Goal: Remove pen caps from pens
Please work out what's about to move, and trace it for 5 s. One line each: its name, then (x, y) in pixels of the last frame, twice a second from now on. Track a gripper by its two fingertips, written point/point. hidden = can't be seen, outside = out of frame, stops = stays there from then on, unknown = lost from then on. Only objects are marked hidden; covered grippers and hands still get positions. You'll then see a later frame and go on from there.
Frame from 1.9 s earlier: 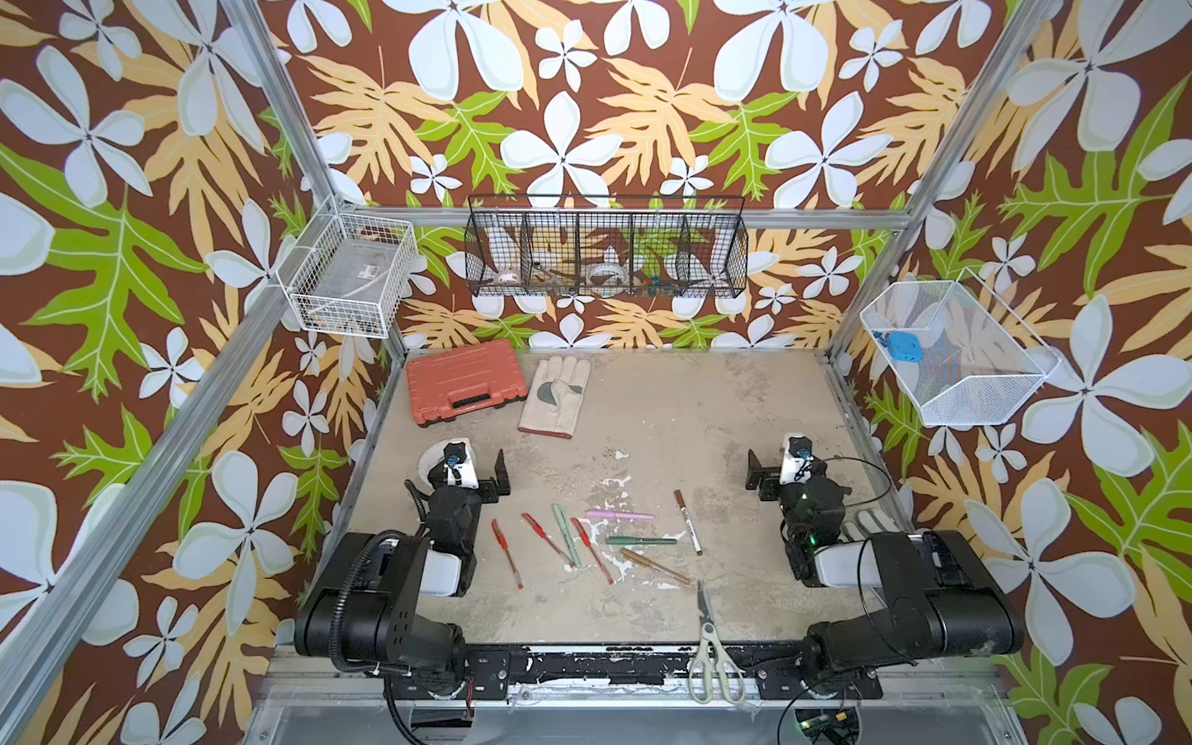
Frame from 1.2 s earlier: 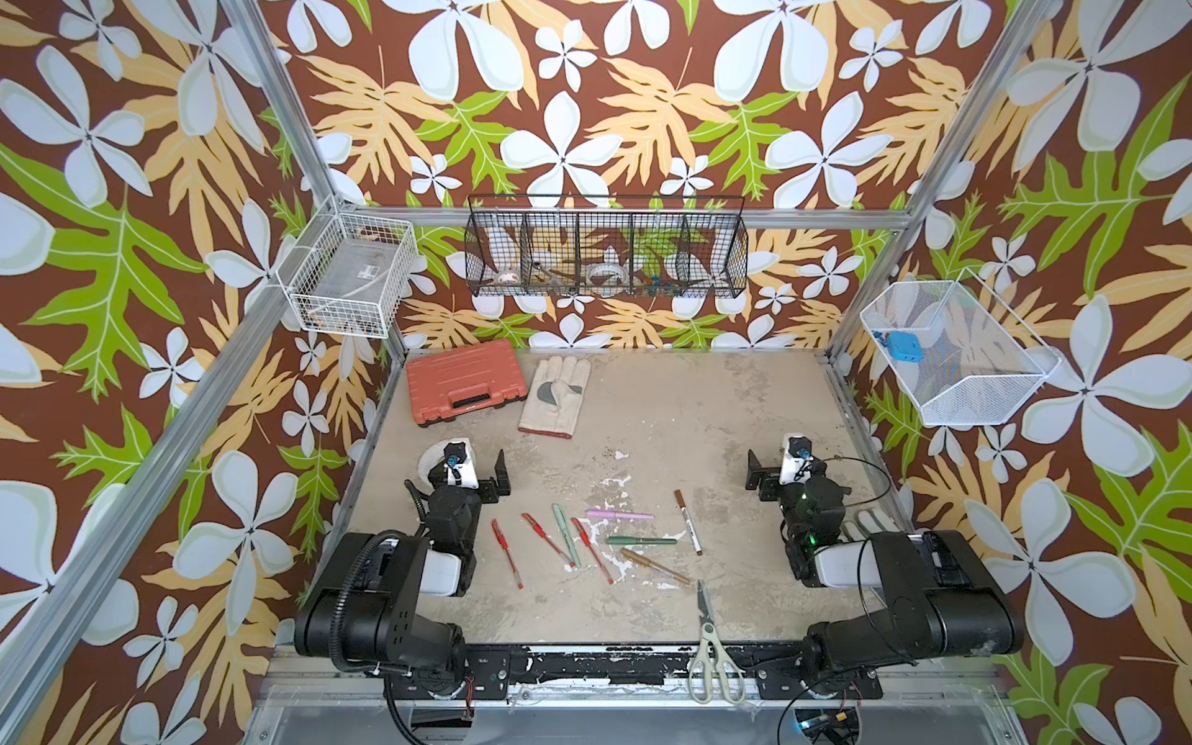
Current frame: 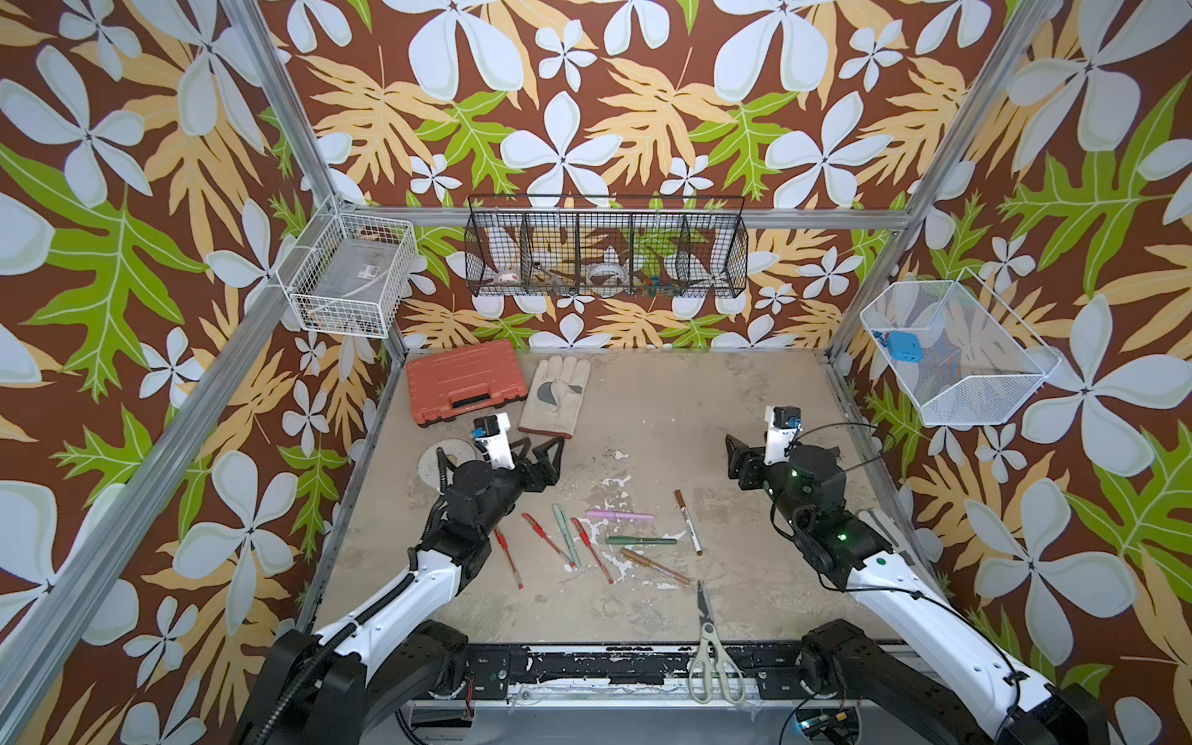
white pen: (689, 523) (689, 523) (689, 523) (689, 523) (689, 523) (684, 513) (660, 481) (635, 474) (628, 484) stops
brown pen cap: (680, 499) (680, 499) (680, 499) (680, 499) (680, 499) (675, 488) (647, 454) (618, 448) (609, 460) (603, 467) (603, 468)
robot's left gripper: (531, 440)/(562, 439) (582, 473)/(610, 480) (609, 500)/(628, 507) (608, 500)/(628, 507) (607, 501)/(628, 508) (606, 500)/(627, 507) (602, 463)/(627, 469) (583, 450)/(610, 451) (593, 458)/(617, 462) (603, 460)/(614, 462) (614, 462)/(618, 463)
robot's right gripper: (728, 437)/(763, 435) (689, 503)/(719, 494) (690, 523)/(708, 518) (687, 529)/(698, 525) (688, 530)/(694, 528) (690, 527)/(692, 527) (663, 481)/(665, 481) (635, 482)/(635, 482) (627, 492)/(628, 491) (625, 497)/(626, 497) (623, 501)/(628, 493)

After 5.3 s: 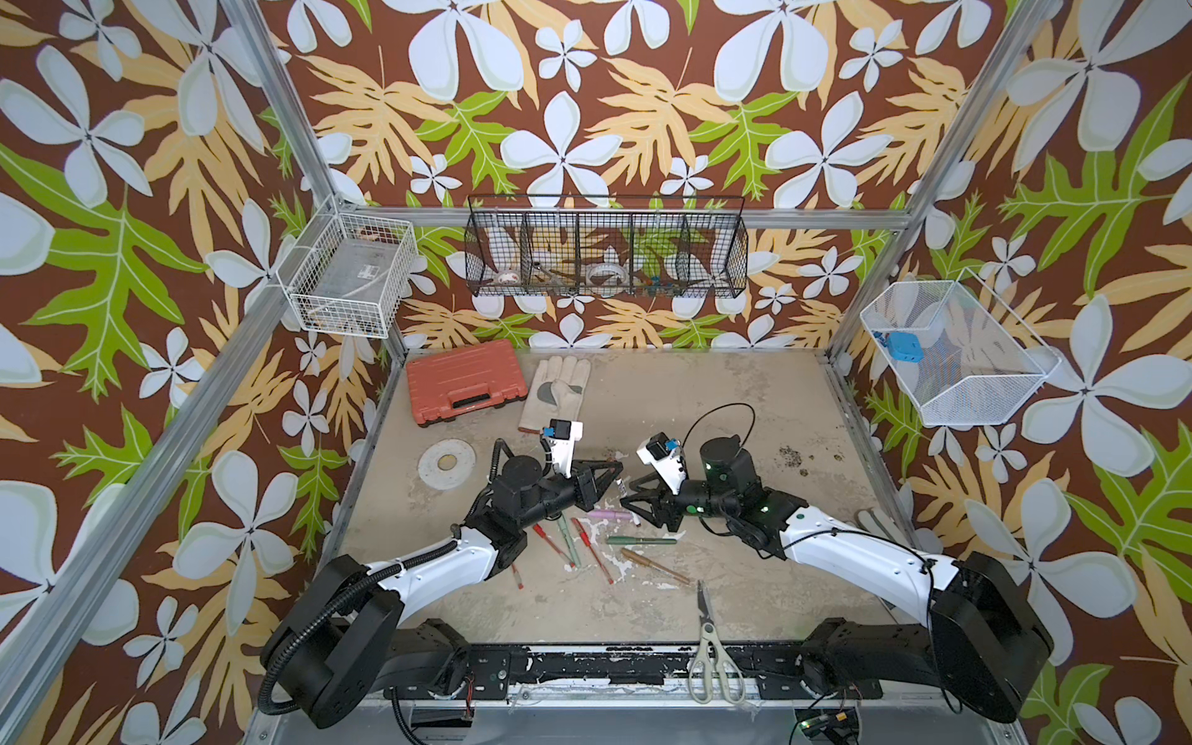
white pen: (624, 490) (626, 490) (620, 498) (619, 503) (651, 471) (676, 442) stops
brown pen cap: (603, 469) (608, 473) (594, 468) (576, 460) (566, 451) hidden hidden hidden hidden hidden hidden
robot's left gripper: (618, 465)/(621, 466) (625, 469)/(628, 470) (605, 468)/(607, 469) (583, 455)/(586, 455) (564, 451)/(568, 450) (550, 466)/(554, 465) (542, 471)/(546, 469) (538, 471)/(546, 468) (528, 468)/(544, 461) (557, 454)/(579, 453) (563, 482)/(584, 477)
robot's right gripper: (621, 502)/(629, 488) (620, 498)/(621, 498) (611, 498)/(612, 496) (610, 513)/(611, 512) (651, 472)/(653, 471) (675, 442)/(677, 441) (678, 442)/(679, 441) (677, 441)/(684, 441) (682, 429)/(699, 427) (670, 455)/(689, 446) (629, 505)/(640, 487)

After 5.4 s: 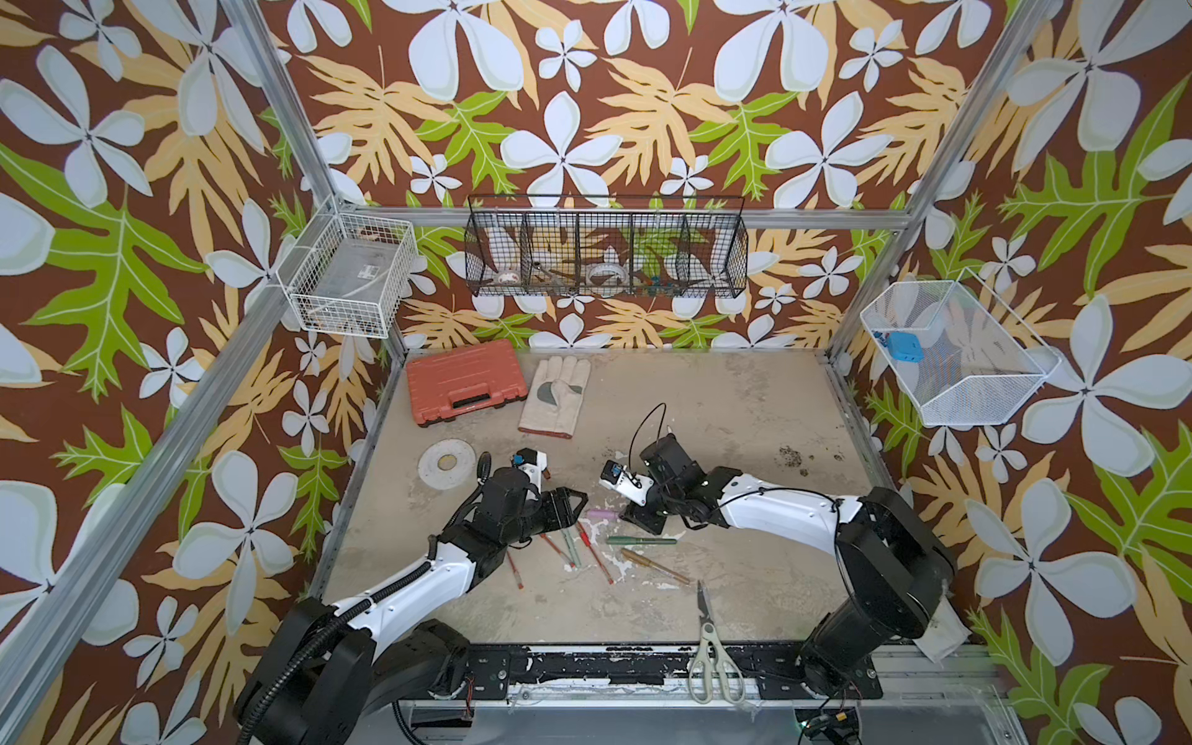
pink pen: (620, 516) (620, 516) (622, 516) (626, 509) (630, 493) (627, 493) (622, 488) (620, 490) (621, 491) (618, 495) (611, 502)
pink pen cap: (598, 516) (598, 516) (600, 514) (606, 502) (612, 478) (608, 476) (603, 471) (602, 473) (602, 474) (598, 475) (581, 470)
robot's left gripper: (566, 503)/(587, 498) (565, 505)/(586, 500) (565, 505)/(587, 499) (564, 492)/(588, 485) (587, 457)/(603, 456) (593, 460)/(604, 462) (610, 469)/(616, 471) (610, 468)/(613, 469) (615, 473)/(618, 475) (614, 473)/(617, 475) (584, 465)/(587, 466)
robot's right gripper: (621, 517)/(629, 499) (620, 521)/(624, 511) (619, 523)/(621, 515) (620, 510)/(621, 508) (624, 485)/(625, 483) (619, 491)/(620, 489) (616, 491)/(617, 489) (612, 502)/(620, 484) (611, 504)/(615, 494) (611, 502)/(612, 500) (600, 503)/(601, 501)

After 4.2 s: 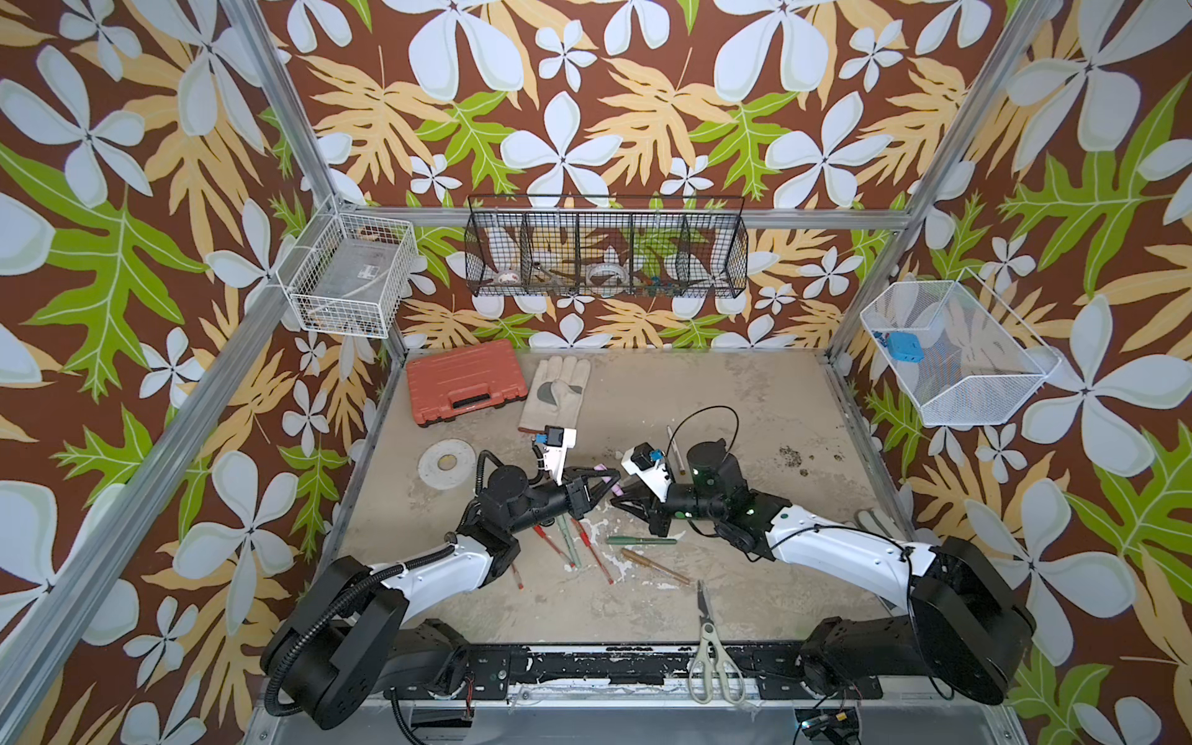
pink pen: (622, 492) (615, 497) (609, 505) (636, 490) (660, 475) (670, 468) (670, 467) (670, 467) (673, 466) (691, 448) (689, 446)
pink pen cap: (603, 475) (594, 475) (572, 467) (560, 460) hidden hidden hidden hidden hidden hidden hidden
robot's left gripper: (616, 473)/(619, 475) (605, 471)/(608, 472) (578, 461)/(581, 461) (569, 454)/(573, 454) (545, 464)/(550, 462) (530, 476)/(536, 474) (531, 478)/(536, 476) (533, 479)/(538, 477) (523, 479)/(542, 472) (549, 468)/(572, 465) (571, 468)/(592, 469)
robot's right gripper: (612, 501)/(613, 499) (604, 501)/(605, 499) (603, 511)/(604, 509) (625, 496)/(626, 494) (658, 476)/(660, 475) (663, 473)/(665, 473) (663, 473)/(665, 472) (663, 473)/(665, 472) (665, 471)/(667, 470) (693, 449)/(695, 448) (686, 445)/(688, 445)

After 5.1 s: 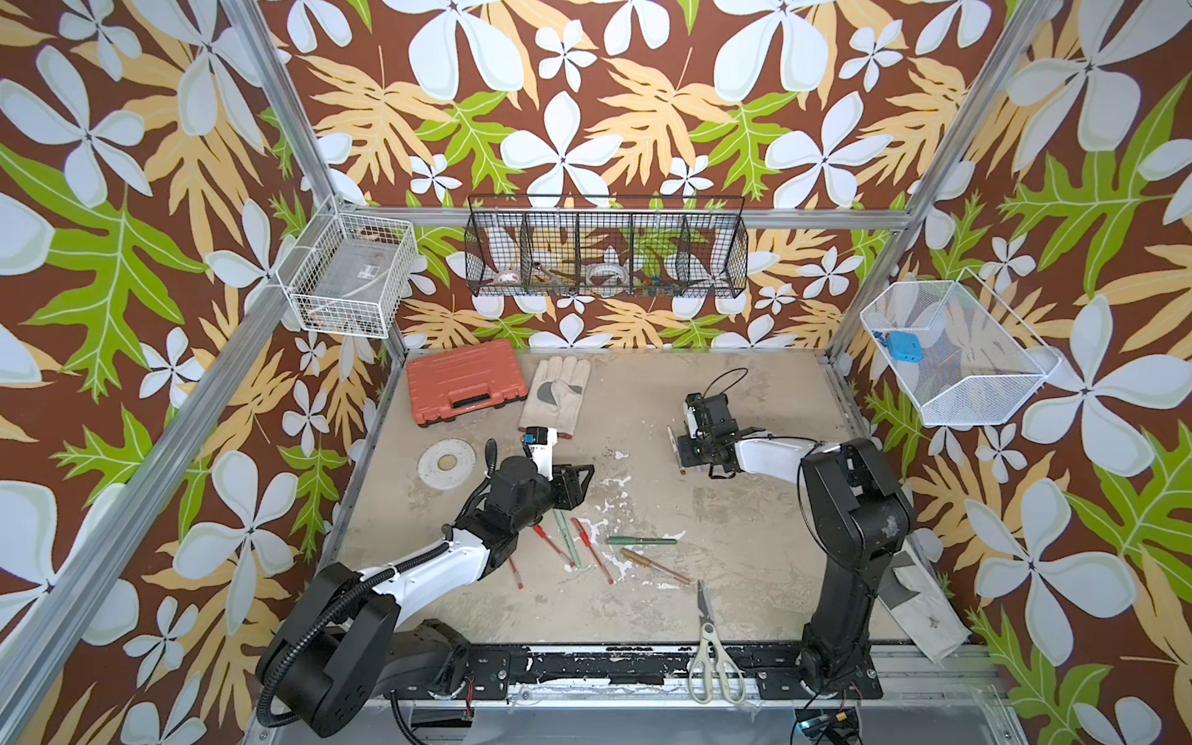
red pen: (592, 549) (592, 549) (592, 549) (592, 549) (592, 549) hidden hidden (626, 473) (622, 478) (617, 487) (611, 495)
robot's left gripper: (572, 468)/(593, 469) (582, 469)/(601, 472) (573, 460)/(594, 462) (555, 486)/(575, 481) (544, 495)/(566, 489) (543, 498)/(565, 492) (542, 500)/(564, 494) (551, 471)/(576, 465) (579, 454)/(598, 451) stops
robot's right gripper: (687, 448)/(690, 447) (684, 447)/(697, 445) (668, 451)/(690, 440) (623, 519)/(638, 501) (595, 574)/(609, 559) (592, 570)/(602, 561) (594, 564)/(596, 563) (613, 505)/(614, 504) (632, 481)/(632, 481) (619, 494)/(619, 494) (612, 498)/(612, 498)

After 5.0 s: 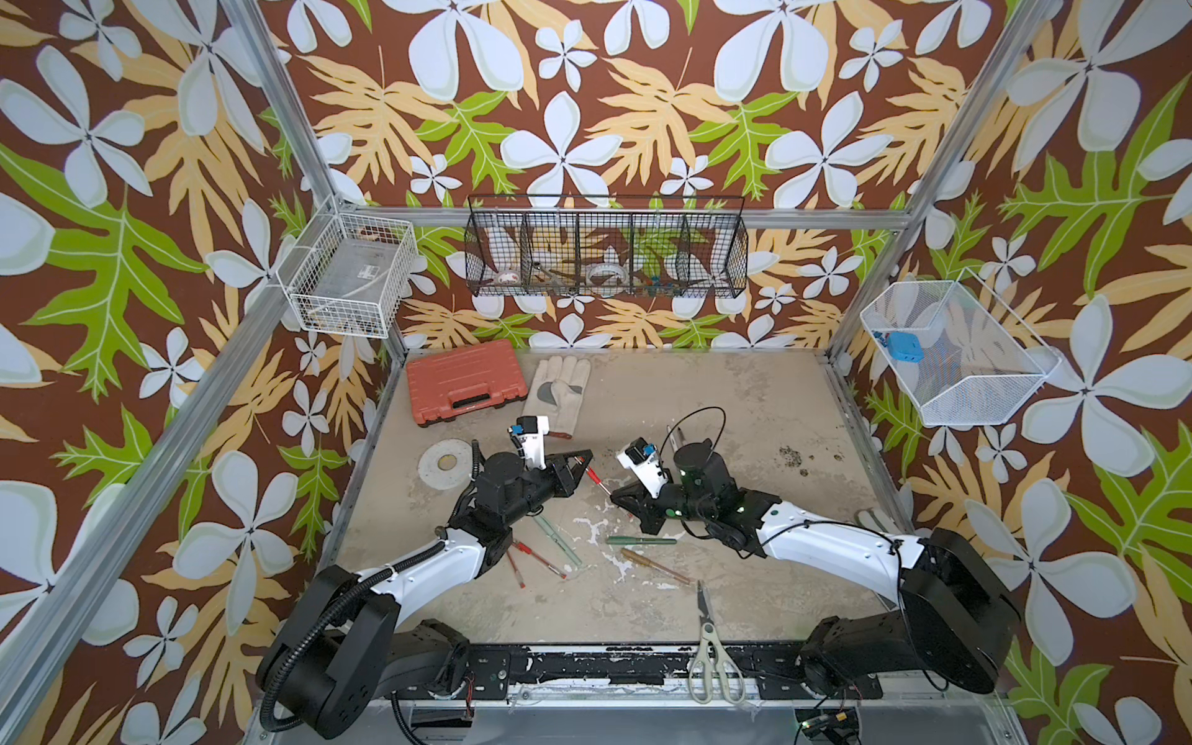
red pen: (611, 495) (694, 555) (765, 592) (812, 593) hidden (853, 592) (854, 594) (834, 589) (789, 574) (758, 566) (727, 557)
robot's right gripper: (612, 498)/(612, 498) (606, 507)/(618, 489) (622, 490)/(639, 476) (756, 487)/(800, 499) (792, 511)/(834, 541) (822, 527)/(859, 566) (858, 546)/(886, 591) (832, 557)/(856, 600) (810, 533)/(832, 569) (766, 521)/(792, 537) (736, 524)/(753, 530)

